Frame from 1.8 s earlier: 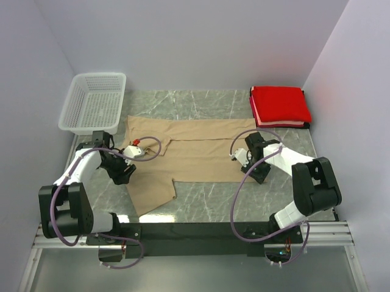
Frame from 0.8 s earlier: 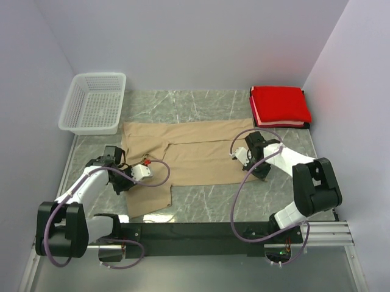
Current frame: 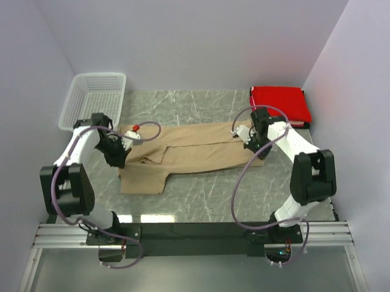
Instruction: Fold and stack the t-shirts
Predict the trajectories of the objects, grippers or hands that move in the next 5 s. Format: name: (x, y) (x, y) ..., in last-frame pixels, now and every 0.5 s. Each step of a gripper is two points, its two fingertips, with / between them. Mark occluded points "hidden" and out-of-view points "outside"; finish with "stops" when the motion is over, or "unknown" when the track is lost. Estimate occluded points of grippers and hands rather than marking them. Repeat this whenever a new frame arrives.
robot's left gripper: (124, 167)/(124, 167) (127, 149)/(127, 149) (123, 144)/(128, 150) (120, 157)/(127, 162) (117, 161)/(124, 164) (120, 157)/(126, 163) (131, 175)/(136, 183) (133, 175)/(133, 175) (139, 140)/(139, 140) (141, 123)/(145, 126) (143, 123)/(148, 127)
robot's right gripper: (261, 158)/(261, 158) (255, 142)/(255, 142) (256, 150)/(260, 143) (256, 150)/(261, 147) (254, 157)/(255, 157) (256, 156)/(261, 154) (245, 151)/(249, 149) (234, 151)/(237, 149) (237, 148)/(240, 146) (239, 148)/(242, 146) (235, 145)/(238, 143)

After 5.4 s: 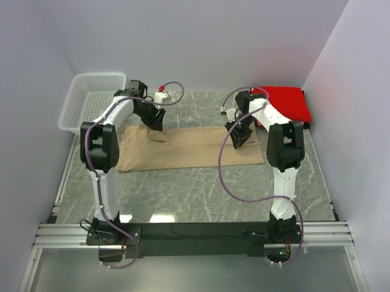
tan t-shirt: (187, 148) (187, 148) (187, 148) (187, 148) (187, 148) (187, 148) (188, 148) (188, 148) (188, 148) (190, 152) (192, 160)
robot's left gripper: (158, 125)/(163, 130) (161, 135)/(164, 138) (164, 127)/(167, 130) (147, 113)/(153, 119) (141, 124)/(146, 130) (144, 129)/(144, 129) (141, 135)/(141, 135) (140, 161)/(140, 168) (140, 143)/(143, 148) (142, 155)/(145, 158) (139, 153)/(142, 156)
robot's right gripper: (235, 148)/(238, 147) (236, 148)/(239, 147) (235, 149)/(239, 147) (236, 150)/(239, 148) (236, 150)/(239, 148) (236, 150)/(239, 149) (237, 153)/(240, 151) (238, 156)/(241, 154) (237, 144)/(240, 143) (241, 156)/(242, 155) (242, 167)/(243, 166)

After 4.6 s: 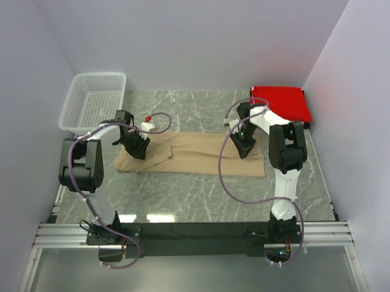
tan t-shirt: (191, 154) (192, 161) (194, 166) (196, 152) (195, 156) (194, 160) (193, 153) (190, 148) (187, 153) stops
robot's left gripper: (142, 156)/(144, 158) (139, 154)/(142, 156) (141, 154)/(142, 155) (156, 112)/(161, 115) (154, 115)/(159, 116) (166, 130)/(169, 131) (173, 124)/(176, 125) (169, 122)/(174, 125) (142, 132)/(148, 137) (157, 187)/(156, 197) (171, 212)/(165, 222)
robot's right gripper: (241, 159)/(243, 158) (243, 164)/(244, 163) (247, 169)/(247, 169) (238, 170)/(238, 170) (233, 176)/(233, 176) (219, 194)/(221, 193) (226, 176)/(228, 175) (215, 184)/(216, 183) (210, 201)/(212, 200) (216, 200)/(215, 189) (215, 215)/(210, 205)

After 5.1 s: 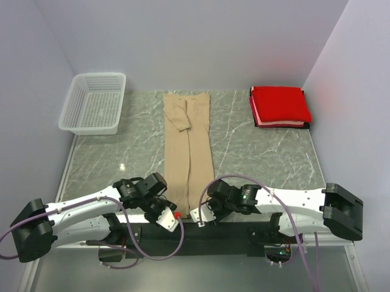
tan t-shirt: (188, 156) (188, 156) (188, 156) (188, 150) (188, 144) (188, 136) (188, 133) (188, 132) (188, 132) (188, 132) (186, 141)
robot's left gripper: (171, 214)/(164, 223) (171, 212)/(166, 219) (171, 212)/(168, 217) (169, 212)/(169, 212) (168, 183)/(168, 183) (169, 152)/(169, 152) (169, 128)/(170, 135) (166, 137)/(166, 146) (171, 165)/(170, 173) (170, 166)/(170, 166) (168, 168)/(168, 168)
robot's right gripper: (214, 213)/(210, 206) (216, 215)/(211, 206) (219, 217)/(214, 209) (213, 209)/(213, 209) (214, 183)/(214, 183) (210, 151)/(210, 151) (208, 138)/(206, 127) (214, 152)/(212, 141) (211, 170)/(209, 163) (209, 165)/(209, 165) (210, 167)/(210, 167)

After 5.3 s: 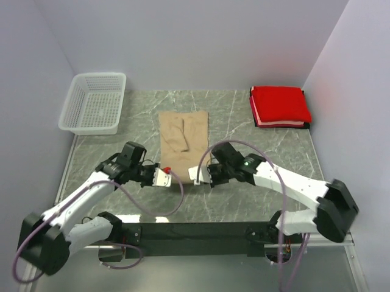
tan t-shirt: (184, 148) (184, 157) (182, 152) (183, 148) (184, 147) (183, 145) (181, 143) stops
robot's left gripper: (165, 180)/(165, 180) (161, 185)/(161, 185) (158, 155)/(158, 155) (163, 124)/(163, 124) (165, 121)/(166, 125) (165, 118)/(168, 120) (167, 132)/(170, 131) (164, 131)/(166, 129) (165, 150)/(167, 148) (168, 147)/(169, 146) (175, 158)/(178, 155)
robot's right gripper: (210, 178)/(210, 178) (212, 183)/(212, 183) (208, 150)/(208, 150) (206, 126)/(206, 126) (210, 125)/(211, 117) (205, 128)/(209, 125) (203, 134)/(208, 132) (198, 128)/(203, 127) (193, 153)/(197, 155) (190, 148)/(192, 148) (191, 162)/(193, 162)

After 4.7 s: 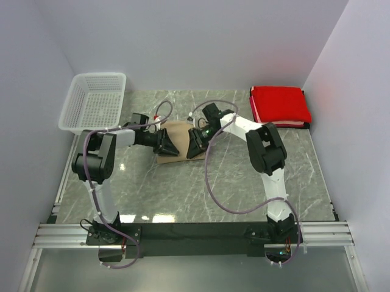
tan t-shirt: (181, 142) (181, 142) (181, 142) (180, 142) (180, 142) (180, 142) (180, 142) (181, 142) (183, 142) (183, 142) (196, 137)
robot's left gripper: (177, 154)/(179, 153) (171, 159)/(173, 156) (172, 133)/(174, 132) (165, 130)/(167, 127) (173, 132)/(178, 137) (200, 157)/(202, 165) (201, 158)/(201, 158) (203, 148)/(203, 148) (205, 146)/(205, 146) (204, 143)/(204, 143) (199, 132)/(205, 141)
robot's right gripper: (187, 158)/(189, 158) (195, 162)/(197, 163) (189, 128)/(192, 129) (188, 130)/(193, 131) (200, 121)/(212, 123) (214, 137)/(224, 143) (212, 144)/(221, 151) (205, 136)/(212, 145) (195, 130)/(201, 141) (197, 129)/(199, 132) (205, 123)/(205, 123)

